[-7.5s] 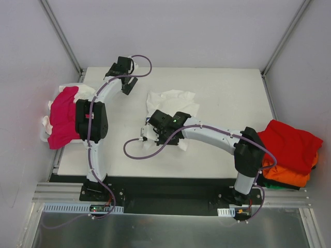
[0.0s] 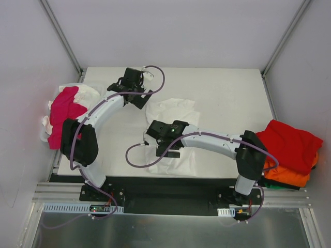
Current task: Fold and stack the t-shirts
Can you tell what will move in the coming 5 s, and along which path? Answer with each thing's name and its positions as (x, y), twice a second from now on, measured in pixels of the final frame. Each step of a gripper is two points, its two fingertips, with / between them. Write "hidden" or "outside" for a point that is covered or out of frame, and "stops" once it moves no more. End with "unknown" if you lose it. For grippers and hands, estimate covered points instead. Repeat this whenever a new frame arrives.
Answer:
white t-shirt: (172, 136) (172, 136) (172, 136) (172, 136) (171, 134) (170, 128) (169, 122) (168, 114) stops
robot's left gripper: (127, 93)/(141, 103) (131, 115)/(143, 129) (141, 140)/(147, 156) (143, 146)/(148, 163) (146, 137)/(152, 154) (151, 131)/(157, 147) (146, 117)/(155, 131) (144, 99)/(154, 112) (144, 95)/(155, 109) (146, 123)/(155, 139) (143, 128)/(154, 139)
robot's right gripper: (176, 152)/(177, 133) (194, 156)/(196, 138) (197, 171)/(196, 153) (195, 174)/(193, 156) (192, 171)/(190, 153) (192, 164)/(190, 147) (190, 153)/(190, 136) (187, 137)/(188, 120) (186, 135)/(189, 118) (193, 149)/(197, 132) (188, 151)/(195, 138)

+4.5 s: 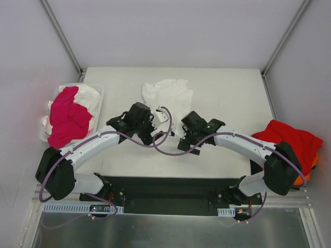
robot's left gripper: (146, 124)/(155, 140) (143, 128)/(154, 139) (145, 134)/(157, 142) (146, 137)/(158, 144) (147, 134)/(159, 139) (147, 133)/(160, 137) (149, 133)/(161, 137) (153, 137)/(160, 138) (156, 140)/(156, 140) (155, 130)/(155, 131) (154, 129)/(154, 130)
robot's right gripper: (192, 150)/(196, 133) (188, 151)/(195, 138) (188, 143)/(196, 134) (188, 145)/(195, 138) (186, 144)/(193, 139) (189, 145)/(196, 140) (187, 144)/(193, 140) (188, 146)/(189, 145) (189, 147)/(189, 147) (187, 145)/(187, 145) (186, 147)/(186, 147)

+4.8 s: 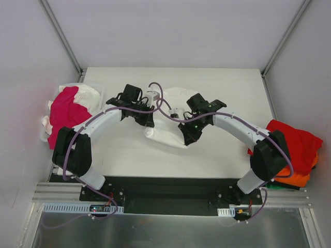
white t-shirt: (171, 116) (171, 114) (171, 113) (171, 111) (172, 109) (172, 108) (172, 106) (173, 105) (173, 103) (173, 101) (173, 100)
robot's left gripper: (154, 125)/(154, 125) (155, 136)/(155, 136) (159, 123)/(159, 123) (158, 119)/(159, 119) (160, 114)/(160, 114) (160, 106)/(160, 107) (160, 99)/(161, 99) (160, 92)/(162, 92) (157, 88)/(161, 89) (149, 83)/(158, 85) (143, 87)/(154, 90)
robot's right gripper: (186, 144)/(186, 144) (187, 148)/(187, 148) (188, 140)/(188, 140) (188, 131)/(188, 131) (188, 123)/(188, 123) (189, 115)/(189, 115) (189, 105)/(189, 105) (191, 102)/(191, 102) (196, 98)/(196, 98) (198, 94)/(198, 93) (195, 90)/(203, 87)

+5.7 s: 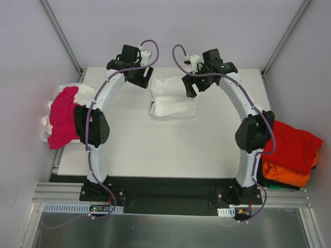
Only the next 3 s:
white t-shirt: (174, 98) (174, 99) (175, 101) (175, 101) (175, 101) (175, 101) (174, 106)
robot's left gripper: (135, 81)/(148, 86) (130, 84)/(142, 89) (126, 85)/(139, 90) (126, 87)/(138, 92) (126, 89)/(138, 94) (126, 92)/(138, 96) (126, 92)/(138, 97)
robot's right gripper: (188, 96)/(200, 87) (184, 137)/(191, 123) (183, 137)/(187, 122) (182, 132)/(184, 117) (182, 126)/(182, 119) (181, 123)/(181, 123) (173, 149)/(173, 149)

